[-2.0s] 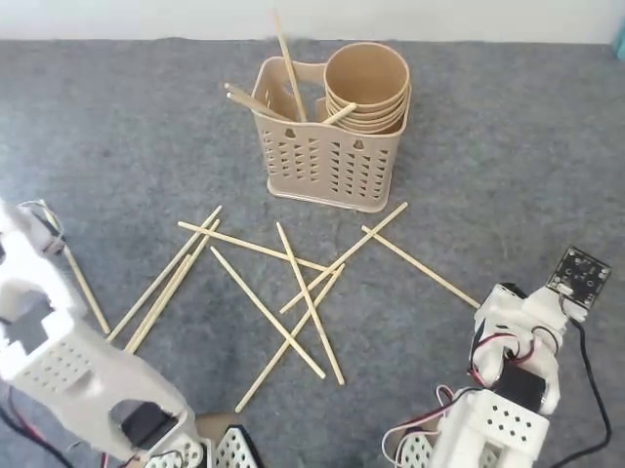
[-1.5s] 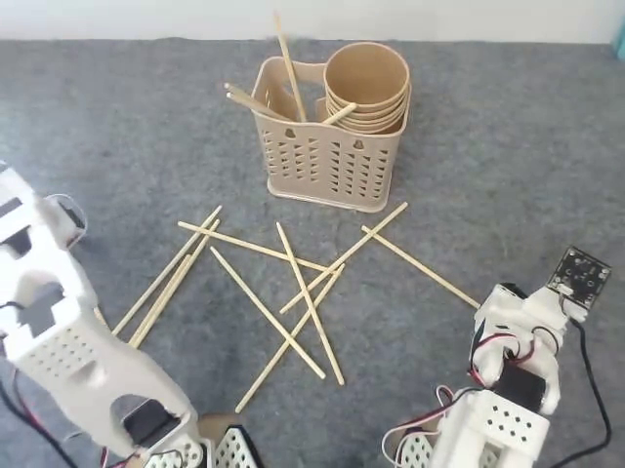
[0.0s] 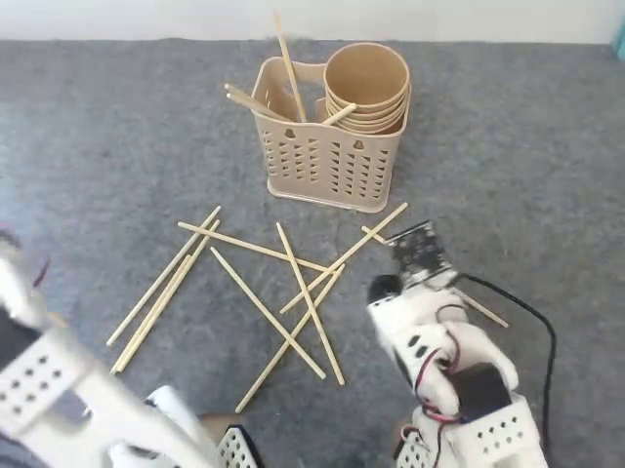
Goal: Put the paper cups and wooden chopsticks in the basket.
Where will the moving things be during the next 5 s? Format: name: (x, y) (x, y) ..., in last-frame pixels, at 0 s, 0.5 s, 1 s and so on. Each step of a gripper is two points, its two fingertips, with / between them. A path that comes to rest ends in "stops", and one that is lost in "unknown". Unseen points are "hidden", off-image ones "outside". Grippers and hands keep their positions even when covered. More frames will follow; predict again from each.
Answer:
wooden chopstick: (12, 284) hidden hidden hidden hidden (109, 86) (169, 55) (244, 18) (267, 53) (283, 81) (286, 88)
wooden chopstick: (310, 302) (310, 302) (310, 302) (307, 308) (345, 258) (394, 193) (458, 165) (527, 146) (527, 146) (521, 111) (437, 60)
left gripper: (0, 271)/(8, 267) outside outside outside outside (88, 60)/(100, 56) (150, 34)/(162, 31) (227, 0)/(239, 0) (232, 0)/(272, 0) (161, 13)/(221, 4) (47, 115)/(103, 88)
right gripper: (376, 281)/(393, 278) (310, 280)/(331, 270) (299, 293)/(320, 283) (298, 298)/(310, 292) (338, 256)/(349, 251) (389, 203)/(402, 198) (456, 169)/(473, 167) (527, 139)/(549, 141) (530, 137)/(552, 140) (521, 102)/(543, 104) (432, 47)/(449, 46)

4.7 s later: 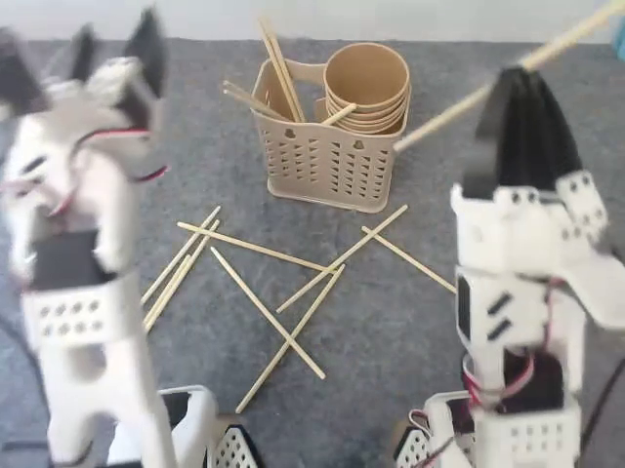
wooden chopstick: (514, 76) (387, 49) (324, 63) (287, 82) stops
wooden chopstick: (164, 275) (164, 275) (164, 275) (164, 275) (164, 275) (164, 275) (164, 280) (162, 292) (149, 284) (176, 284) (176, 285)
wooden chopstick: (138, 334) (138, 334) (138, 334) (138, 334) (138, 334) (138, 334) (137, 334) (136, 334) (134, 331) (135, 309) (131, 314)
left gripper: (87, 26)/(150, 9) (21, 173)/(71, 140) (47, 245)/(87, 215) (92, 288)/(124, 265) (125, 288)/(153, 270) (139, 282)/(169, 271) (149, 279)/(178, 277) (159, 283)/(180, 291) (159, 262)/(178, 267) (164, 259)/(201, 265) (132, 278)/(159, 277)
right gripper: (511, 69)/(532, 70) (379, 33)/(393, 30) (316, 15)/(334, 11) (290, 16)/(313, 11) (341, 77)/(366, 66) (444, 180)/(462, 177) (461, 256)/(471, 251) (467, 288)/(477, 283) (455, 304)/(467, 299) (471, 307)/(484, 301) (481, 310)/(498, 308)

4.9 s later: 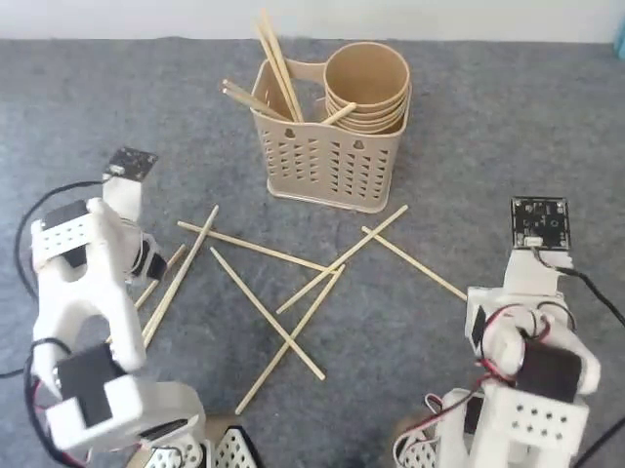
wooden chopstick: (131, 313) (133, 317) (129, 320) (113, 292) hidden hidden hidden hidden hidden (118, 190) (178, 128)
wooden chopstick: (435, 277) (435, 277) (435, 277) (435, 277) (435, 277) (435, 277) (435, 279) (444, 283) (477, 262) (499, 235) (507, 200)
left gripper: (132, 276)/(159, 274) (134, 286)/(156, 287) (133, 293)/(148, 297) (120, 269)/(130, 273) (109, 273)/(120, 273) (118, 278)/(128, 277) (125, 281)/(135, 278) (122, 274)/(132, 271) (100, 231)/(111, 227) (109, 176)/(121, 172) (164, 104)/(176, 101)
right gripper: (481, 310)/(498, 308) (481, 310)/(499, 308) (482, 309)/(504, 307) (468, 296)/(491, 291) (439, 289)/(462, 278) (433, 289)/(453, 276) (432, 290)/(448, 278) (442, 289)/(451, 282) (477, 279)/(488, 275) (496, 257)/(509, 256) (492, 218)/(507, 220)

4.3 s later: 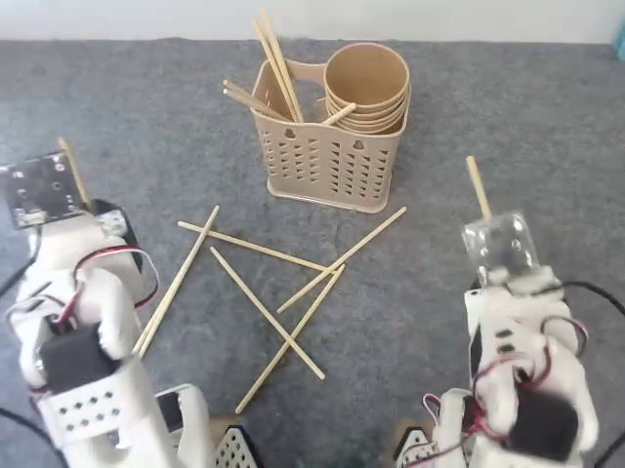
wooden chopstick: (94, 214) (154, 153) (214, 91) (269, 49) (293, 80) stops
wooden chopstick: (496, 249) (504, 214) (511, 180) (518, 155) (513, 148) (466, 77) (392, 86) (318, 96) stops
left gripper: (87, 205)/(99, 201) (142, 133)/(154, 129) (197, 61)/(209, 58) (238, 2)/(255, 1) (192, 15)/(235, 12) (66, 93)/(109, 76) (58, 181)/(95, 162) (51, 269)/(81, 248) (79, 271)/(109, 251) (107, 273)/(137, 254) (133, 273)/(154, 263)
right gripper: (498, 273)/(510, 270) (494, 234)/(508, 235) (489, 195)/(506, 199) (486, 166)/(505, 173) (484, 157)/(502, 162) (449, 72)/(468, 76) (381, 43)/(407, 42) (312, 14)/(346, 9) (352, 84)/(386, 82) (391, 155)/(426, 156) (423, 210)/(453, 214)

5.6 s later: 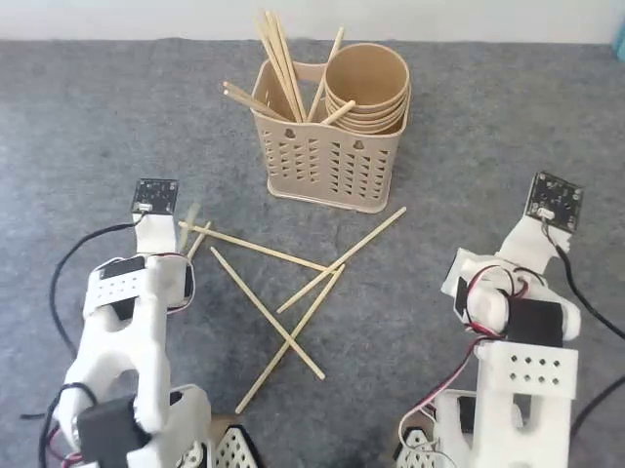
wooden chopstick: (162, 289) (154, 283) (131, 206) (72, 238) hidden hidden hidden hidden hidden hidden (3, 261)
wooden chopstick: (342, 259) (342, 259) (342, 259) (342, 259) (342, 259) (344, 270) (347, 280) hidden hidden (323, 46) (311, 22)
wooden chopstick: (290, 338) (290, 338) (290, 338) (290, 338) (290, 338) (285, 343) (280, 349) stops
left gripper: (164, 273)/(175, 275) (162, 255)/(173, 257) (130, 213)/(142, 212) (61, 238)/(70, 232) (9, 262)/(11, 255) (0, 264)/(0, 258) (0, 264)/(0, 258) (0, 265)/(0, 259) (0, 263)/(1, 257) stops
right gripper: (463, 275)/(485, 283) (441, 304)/(463, 312) (406, 317)/(429, 314) (366, 315)/(375, 295) (329, 300)/(330, 276) (322, 292)/(322, 276) (322, 284)/(323, 275) (322, 267)/(325, 257) (323, 135)/(337, 132) (320, 23)/(341, 25) (309, 0)/(322, 0)

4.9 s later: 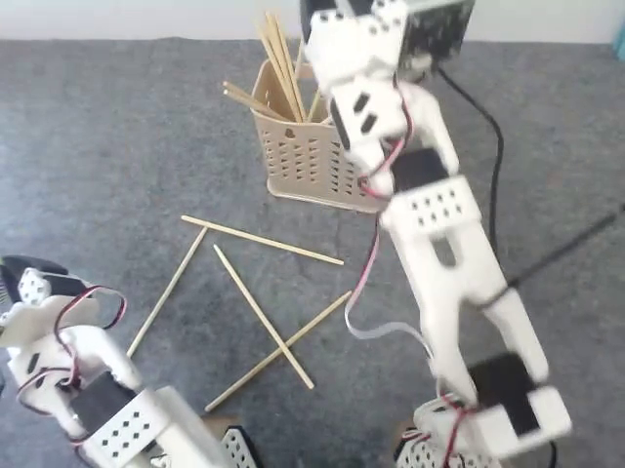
wooden chopstick: (3, 261) (3, 261) (19, 248) (44, 193) (107, 92) (226, 24) (273, 46) (280, 74) (280, 85) stops
wooden chopstick: (309, 10) (320, 73) (318, 93) stops
left gripper: (0, 265)/(5, 256) (0, 265)/(5, 256) (9, 248)/(16, 240) (22, 184)/(31, 176) (85, 72)/(96, 66) (211, 1)/(223, 0) (260, 0)/(272, 0) (256, 17)/(289, 17) (190, 102)/(230, 96) (182, 200)/(216, 190) (210, 237)/(236, 225)
right gripper: (307, 0)/(319, 0) (317, 0)/(331, 0) (371, 52)/(412, 49) (454, 167)/(477, 165) (477, 266)/(488, 260) (470, 288)/(482, 285) (467, 285)/(478, 281) (467, 285)/(478, 280) (467, 285)/(478, 280) (461, 289)/(473, 284) (456, 292)/(468, 287)

